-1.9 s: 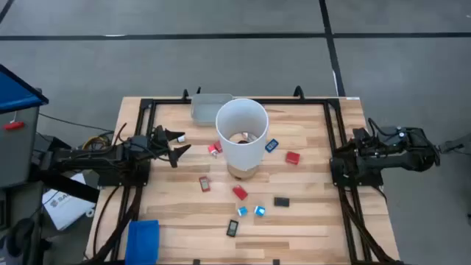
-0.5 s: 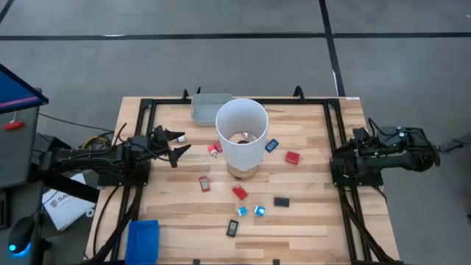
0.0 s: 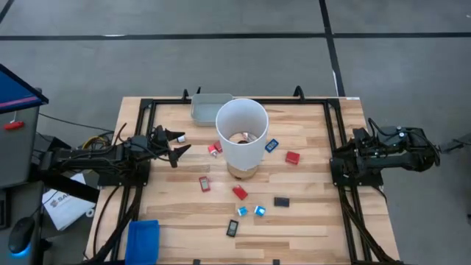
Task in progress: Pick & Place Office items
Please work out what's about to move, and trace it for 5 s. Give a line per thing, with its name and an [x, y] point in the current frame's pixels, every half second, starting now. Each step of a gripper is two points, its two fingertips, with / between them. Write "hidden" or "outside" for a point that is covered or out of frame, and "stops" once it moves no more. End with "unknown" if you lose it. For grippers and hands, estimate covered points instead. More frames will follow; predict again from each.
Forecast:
robot's left gripper: [186, 133]/[191, 145] [187, 132]/[192, 143] [188, 131]/[189, 140] [183, 127]/[178, 134] [182, 122]/[177, 126] [186, 119]/[182, 122] [185, 117]/[182, 120] [187, 121]/[181, 125] [182, 122]/[173, 128] [173, 116]/[161, 127] [175, 107]/[164, 120]
robot's right gripper: [332, 155]/[332, 152] [332, 155]/[332, 152] [332, 155]/[332, 152] [332, 155]/[332, 152] [332, 155]/[332, 152] [332, 155]/[332, 152] [331, 147]/[331, 145] [368, 104]/[365, 102] [388, 83]/[384, 81] [351, 91]/[349, 89] [323, 103]/[326, 96]

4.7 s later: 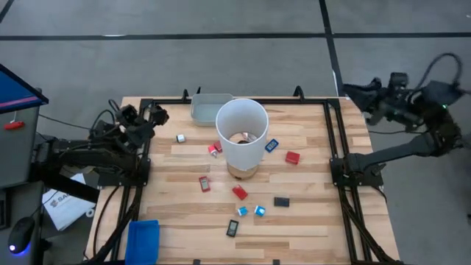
robot's left gripper: [167, 111]/[153, 124] [175, 102]/[169, 115] [172, 109]/[172, 121] [173, 114]/[173, 126] [180, 118]/[178, 129] [184, 118]/[181, 129] [185, 117]/[183, 128] [186, 117]/[183, 128] [186, 117]/[183, 128] [186, 117]/[183, 128] [186, 121]/[183, 132]
robot's right gripper: [338, 92]/[338, 90] [320, 100]/[327, 88] [310, 134]/[318, 121] [295, 160]/[301, 148] [294, 157]/[299, 146] [295, 154]/[305, 141] [295, 161]/[306, 147] [294, 172]/[301, 156] [294, 168]/[302, 155] [298, 164]/[303, 158] [300, 166]/[304, 161]

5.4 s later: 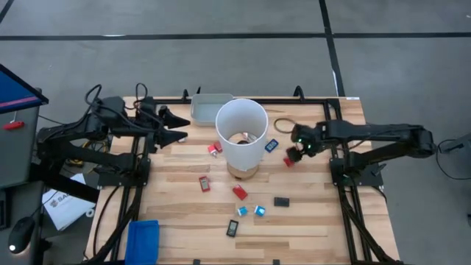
red rectangular stamp: [291, 160] [291, 160] [291, 160] [291, 160] [291, 160] [291, 156] [292, 144] [294, 135] [294, 140] [283, 190] [269, 217]
robot's left gripper: [192, 124]/[190, 135] [200, 135]/[195, 149] [197, 140]/[191, 156] [196, 141]/[189, 156] [195, 140]/[188, 155] [195, 140]/[188, 155] [193, 152]/[183, 167] [184, 169]/[173, 182] [180, 195]/[168, 210] [189, 217]/[178, 233] [198, 212]/[194, 233]
robot's right gripper: [293, 155]/[307, 152] [290, 148]/[304, 159] [282, 153]/[293, 167] [284, 155]/[294, 168] [287, 155]/[297, 169] [290, 158]/[296, 167] [286, 145]/[291, 153] [290, 124]/[293, 131] [290, 140]/[292, 143] [278, 201]/[280, 197] [261, 224]/[264, 221]

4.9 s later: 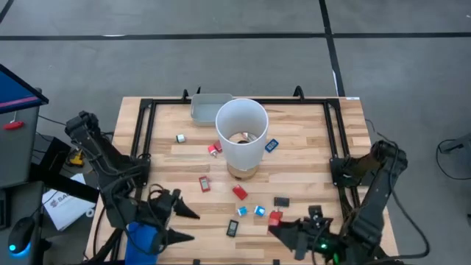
red rectangular stamp: [274, 221] [247, 204] [231, 192] [224, 184] [221, 181] [220, 180] [219, 182] [219, 182] [218, 184] [215, 186] [215, 187]
robot's left gripper: [200, 218]/[194, 238] [193, 197]/[193, 220] [196, 195]/[200, 219] [204, 183]/[212, 205] [214, 178]/[221, 199] [216, 178]/[223, 200] [216, 178]/[223, 200] [217, 182]/[222, 196] [217, 181]/[221, 195] [217, 177]/[222, 191] [216, 176]/[220, 186]
robot's right gripper: [267, 227]/[270, 223] [237, 205]/[242, 202] [220, 194]/[226, 191] [215, 186]/[222, 183] [212, 184]/[220, 181] [211, 183]/[219, 179] [211, 186]/[218, 182] [211, 186]/[218, 182] [208, 192]/[214, 188] stops

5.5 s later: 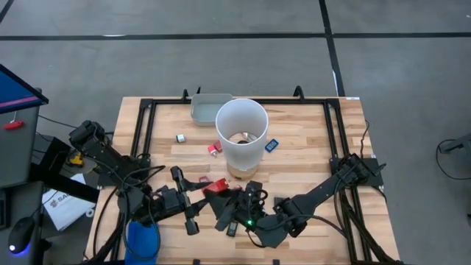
red rectangular stamp: [216, 188] [207, 173] [183, 166] [169, 141] [144, 74] [182, 60] [198, 77] [206, 93] [214, 108] [218, 111] [219, 110]
robot's left gripper: [214, 177]/[217, 186] [206, 167]/[210, 175] [180, 161]/[185, 169] [170, 139]/[173, 144] [151, 78]/[154, 81] [187, 62]/[191, 65] [196, 79]/[199, 81] [199, 106]/[201, 110] [212, 114]/[214, 116] [216, 113]/[219, 115] [215, 112]/[218, 114]
robot's right gripper: [206, 201]/[213, 195] [211, 208]/[218, 201] [233, 230]/[239, 223] [254, 242]/[258, 234] [253, 240]/[258, 233] [252, 239]/[257, 231] [252, 238]/[256, 231] [252, 237]/[256, 231] [249, 231]/[253, 225] [247, 228]/[251, 223] [247, 227]/[251, 222]

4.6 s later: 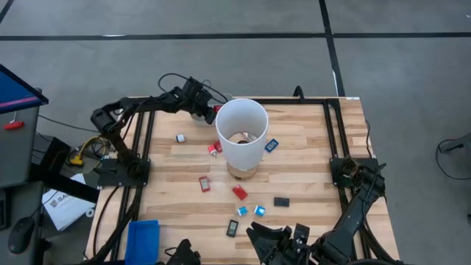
small white and black stamp: [180, 138] [180, 138] [180, 138] [180, 138] [180, 138] hidden hidden hidden hidden hidden [205, 114]
robot's left gripper: [216, 113]/[219, 115] [215, 111]/[218, 115] [212, 108]/[215, 113] [179, 136]/[182, 144] [175, 141]/[179, 155] [178, 137]/[182, 148] [181, 139]/[184, 147] [188, 136]/[189, 147] [189, 137]/[185, 148] [188, 141]/[187, 148] [201, 123]/[202, 129]

